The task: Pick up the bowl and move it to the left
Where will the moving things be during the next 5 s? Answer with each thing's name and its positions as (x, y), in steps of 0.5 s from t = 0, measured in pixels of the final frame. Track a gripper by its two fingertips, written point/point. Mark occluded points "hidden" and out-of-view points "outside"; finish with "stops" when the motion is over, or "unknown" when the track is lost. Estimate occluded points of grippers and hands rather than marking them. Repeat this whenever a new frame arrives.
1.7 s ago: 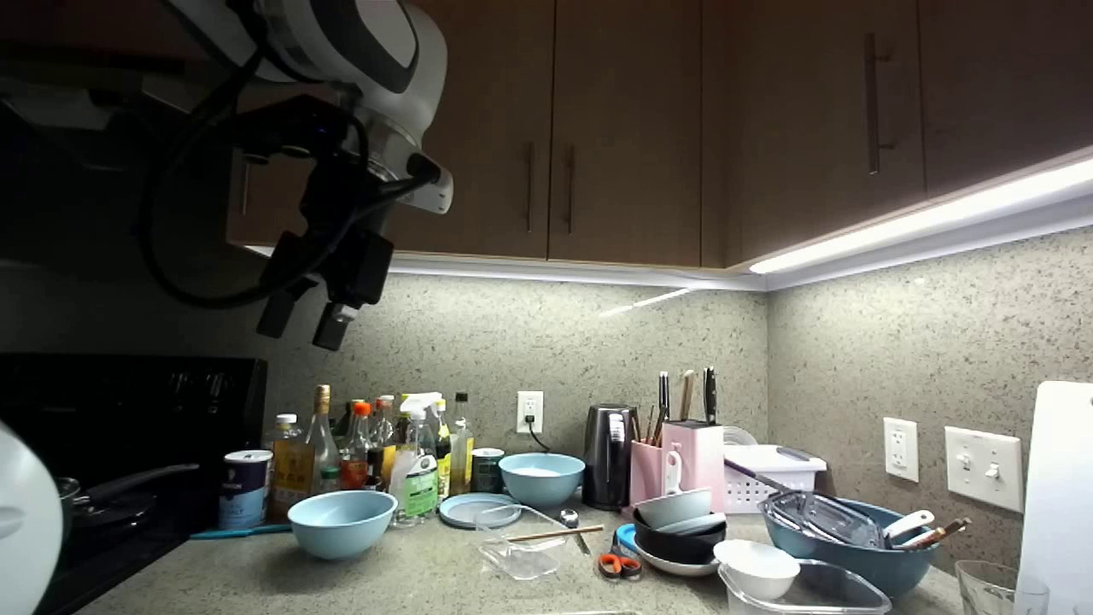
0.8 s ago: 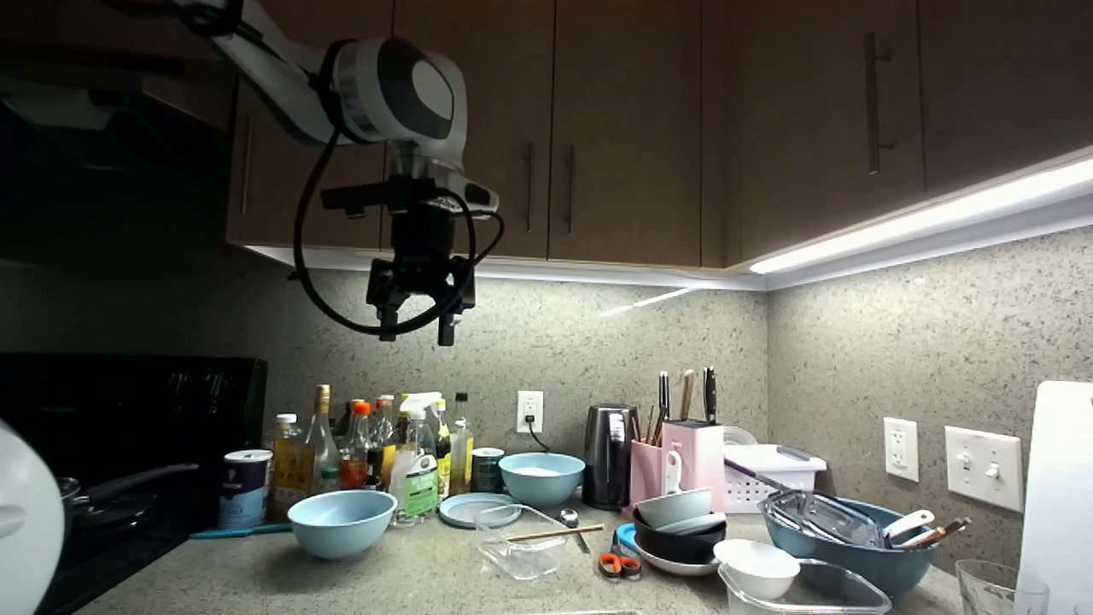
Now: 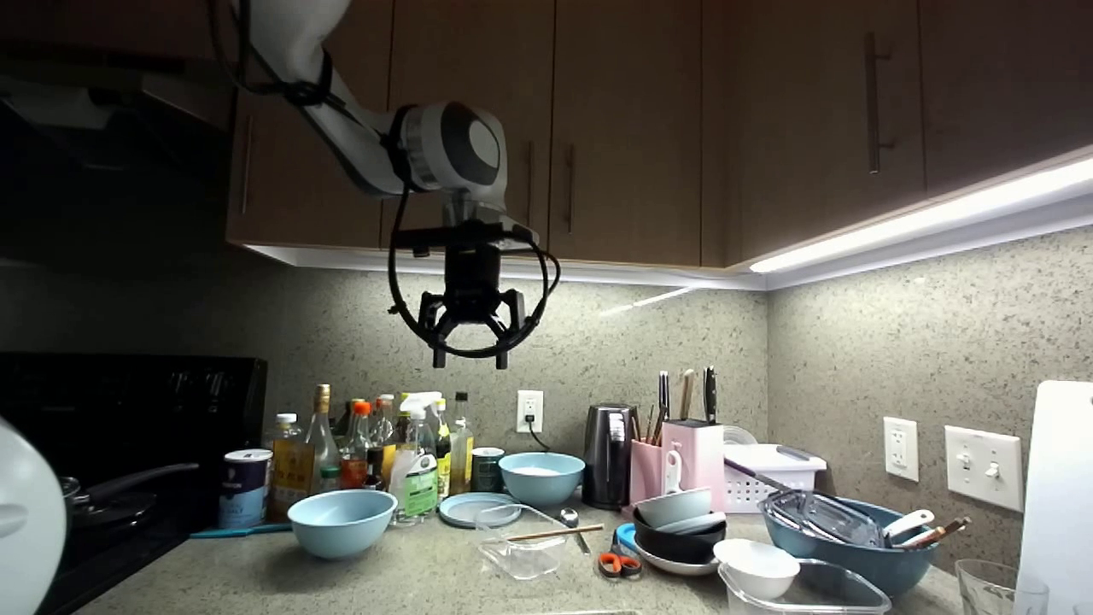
gripper: (499, 371)/(442, 370) (518, 394)/(460, 398) (515, 414)/(457, 418) (527, 484)/(473, 490) (532, 489)/(479, 496) (513, 512)/(461, 522) (497, 514)/(452, 530) (502, 524)/(458, 541) (507, 559)/(473, 573) (500, 558)/(489, 563) (497, 554)/(493, 556)

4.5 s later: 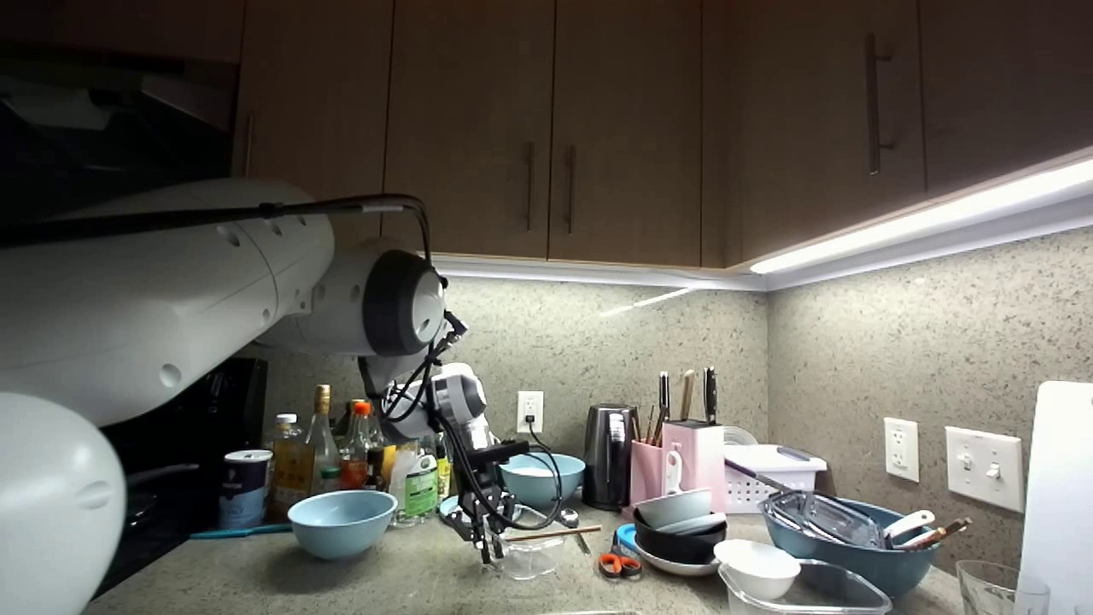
clear plastic bowl: (521, 542) (521, 542) (516, 517) (513, 494) (524, 492) (607, 511) (651, 536) (730, 527) (801, 520) (811, 522) (817, 526)
wooden chopsticks: (553, 533) (550, 534) (545, 505) (542, 477) (552, 478) (629, 494) (668, 526) (747, 512) (818, 501) (829, 507) (835, 514)
gripper: (501, 558)/(488, 563) (498, 555)/(494, 556) (480, 530)/(476, 531) (482, 507)/(478, 508) (493, 508)/(490, 510) (575, 518)/(571, 520) (612, 541)/(608, 542) (650, 530)/(647, 532) (762, 544)/(758, 547) (777, 562)/(773, 564) (777, 547)/(775, 549)

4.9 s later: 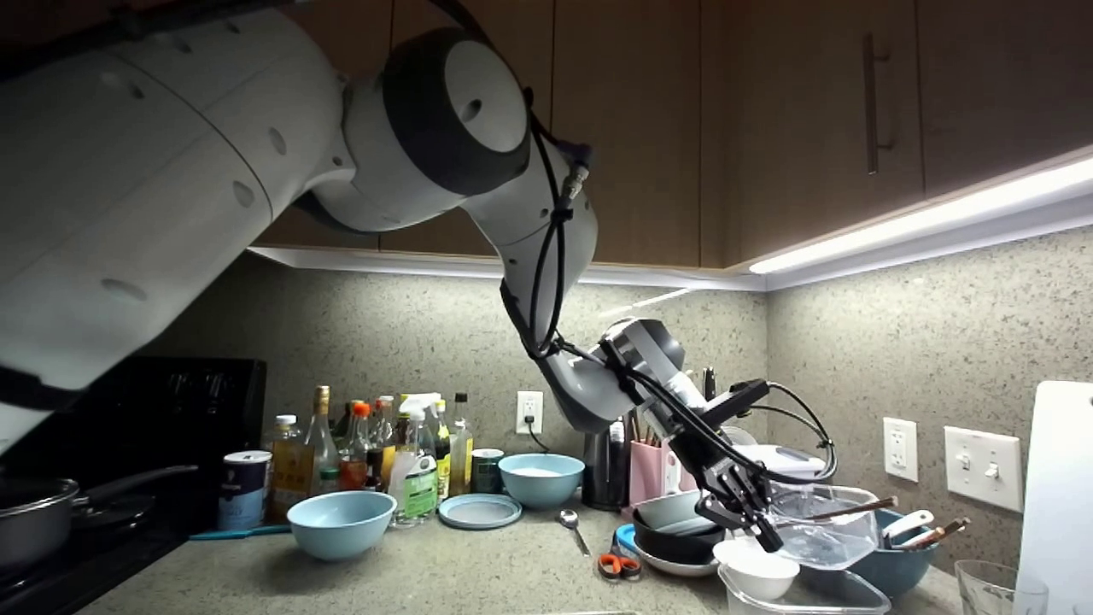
clear plastic bowl: (820, 524) (803, 536) (786, 547) (771, 558) (780, 576) (794, 566) (809, 548) (803, 557) (797, 565) (792, 573) (790, 575)
wooden chopsticks: (839, 512) (814, 526) (790, 540) (767, 555) (764, 573) (768, 566) (805, 554) (810, 557) (816, 561) (822, 564) (833, 563)
gripper: (778, 547)/(776, 549) (749, 556)/(745, 558) (724, 556)/(719, 557) (726, 564)/(722, 565) (742, 590)/(738, 591) (755, 571)/(751, 572) (762, 559)/(759, 560) (757, 572)/(753, 573) (758, 572)/(744, 576) (770, 566)/(727, 576) (773, 560)/(718, 572)

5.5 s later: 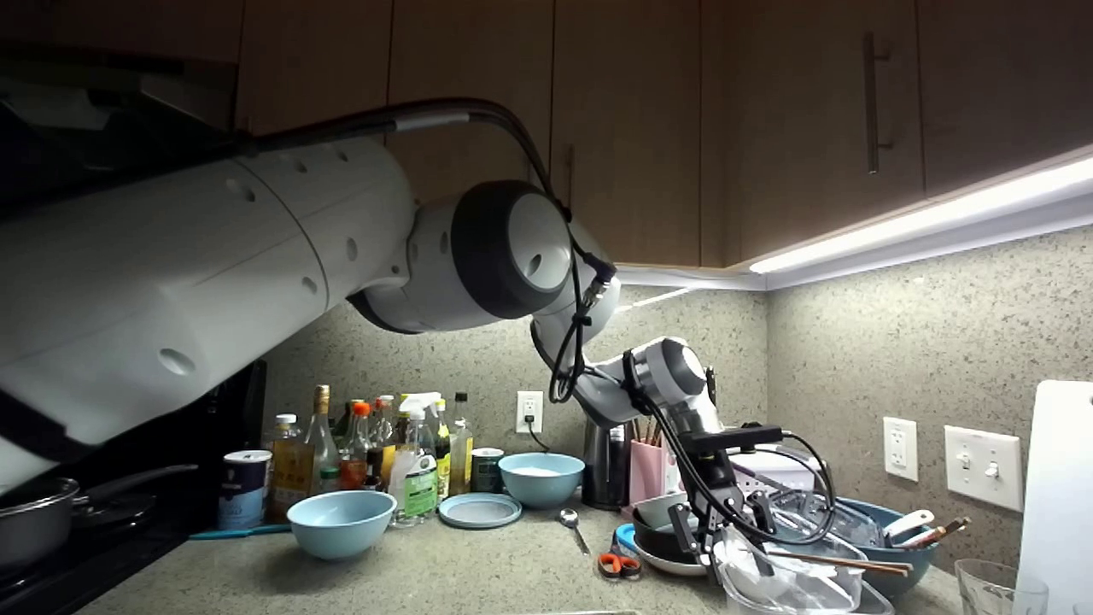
clear plastic bowl: (787, 572) (787, 573) (787, 558) (759, 509) (682, 479) (622, 477) (587, 483) (550, 489) (536, 503) (539, 528) (539, 536)
wooden chopsticks: (833, 559) (833, 559) (824, 545) (782, 497) (699, 463) (633, 460) (599, 470) (561, 479) (553, 493) (573, 515) (579, 523)
gripper: (768, 576)/(721, 586) (756, 576)/(737, 581) (748, 573)/(744, 574) (724, 525)/(721, 526) (650, 490)/(647, 492) (576, 499)/(574, 500) (570, 505)/(567, 506) (514, 510)/(512, 512) (509, 533)/(507, 534) (523, 539)/(521, 540) (533, 528)/(518, 534)

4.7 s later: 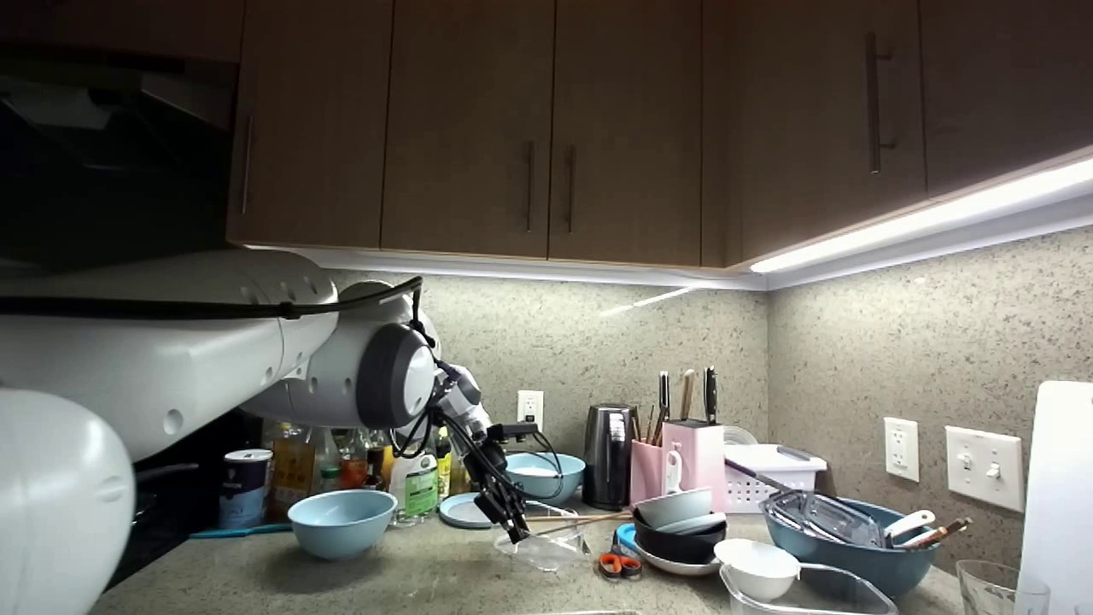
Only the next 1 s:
gripper: (526, 538)/(520, 541) (538, 516)/(518, 524) (539, 467)/(506, 481)

